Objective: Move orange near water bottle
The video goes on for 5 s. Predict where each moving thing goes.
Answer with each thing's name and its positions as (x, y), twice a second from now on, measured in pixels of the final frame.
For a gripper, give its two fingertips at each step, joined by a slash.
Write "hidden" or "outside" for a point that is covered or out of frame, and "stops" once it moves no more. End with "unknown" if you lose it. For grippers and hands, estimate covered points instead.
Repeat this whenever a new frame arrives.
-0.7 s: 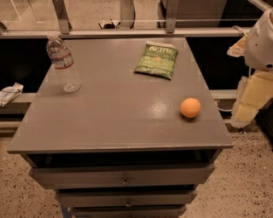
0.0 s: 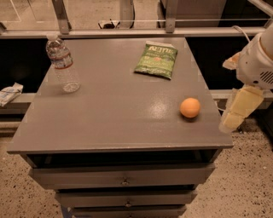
orange: (190, 108) (190, 108) (190, 108) (190, 108) (191, 106) (188, 100) (183, 92) (176, 83) (155, 74) (129, 69) (118, 70)
robot gripper: (224, 129)/(224, 65) (211, 128)/(218, 73) (201, 128)/(212, 79) (193, 126)/(206, 84) (189, 115)/(194, 98) (185, 109)/(191, 91) (180, 101)/(185, 83) (174, 93)/(179, 74) (152, 85)/(158, 67) (126, 78)/(133, 62) (114, 77)/(122, 63)

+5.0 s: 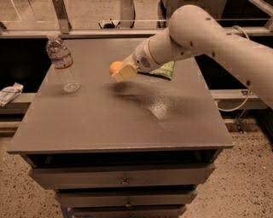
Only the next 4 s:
orange: (118, 70) (107, 70) (99, 73) (92, 77) (88, 82) stops
robot gripper: (114, 77)/(122, 63) (103, 78)/(111, 64) (95, 81)/(102, 66) (89, 85)/(96, 70) (84, 90)/(92, 76) (84, 91)/(92, 77) (84, 95)/(97, 74) (93, 96)/(111, 66) (118, 87)/(139, 54)

